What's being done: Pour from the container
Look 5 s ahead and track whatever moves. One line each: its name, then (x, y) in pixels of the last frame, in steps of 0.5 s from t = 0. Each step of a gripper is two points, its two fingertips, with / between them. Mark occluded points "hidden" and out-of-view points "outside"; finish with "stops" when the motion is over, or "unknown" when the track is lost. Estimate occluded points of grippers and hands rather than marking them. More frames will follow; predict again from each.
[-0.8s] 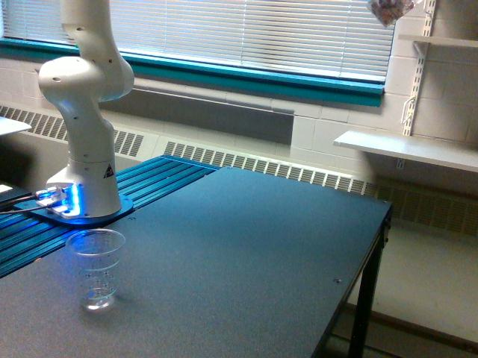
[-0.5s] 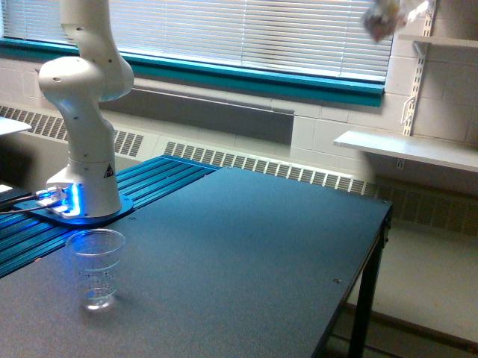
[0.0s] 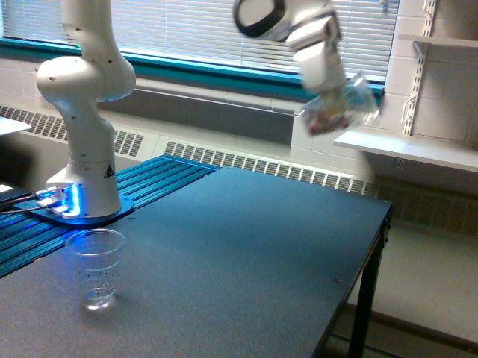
clear plastic cup: (340, 107) (301, 122) (283, 117) (261, 117) (234, 130) (203, 142) (161, 154) (132, 167) (107, 181) (94, 193) (91, 200)
pile of red wrapped candies: (326, 122) (285, 140) (264, 135) (241, 134) (216, 144) (187, 154) (147, 161) (122, 170) (99, 177) (86, 193) (86, 218)
gripper: (339, 106)/(340, 105) (295, 125)/(297, 125) (275, 118)/(278, 118) (253, 117)/(257, 117) (225, 135)/(228, 134) (197, 143)/(200, 143) (154, 154)/(158, 154) (122, 165)/(127, 164) (101, 176)/(105, 175) (84, 185)/(88, 185) (81, 192)/(86, 191)

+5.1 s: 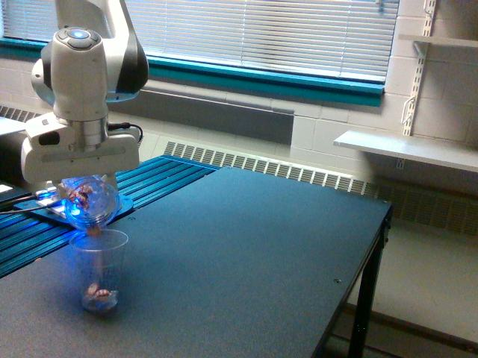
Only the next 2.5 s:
clear plastic cup: (90, 201) (95, 204) (99, 202) (103, 201) (99, 205) (90, 211)
pile of red wrapped candies: (87, 224) (96, 255) (102, 278) (109, 289) (113, 295) (113, 295)
gripper: (81, 192)/(86, 191) (86, 193)/(91, 192) (91, 192)/(96, 192) (96, 192)/(100, 191) (91, 194)/(95, 194) (81, 204)/(85, 204)

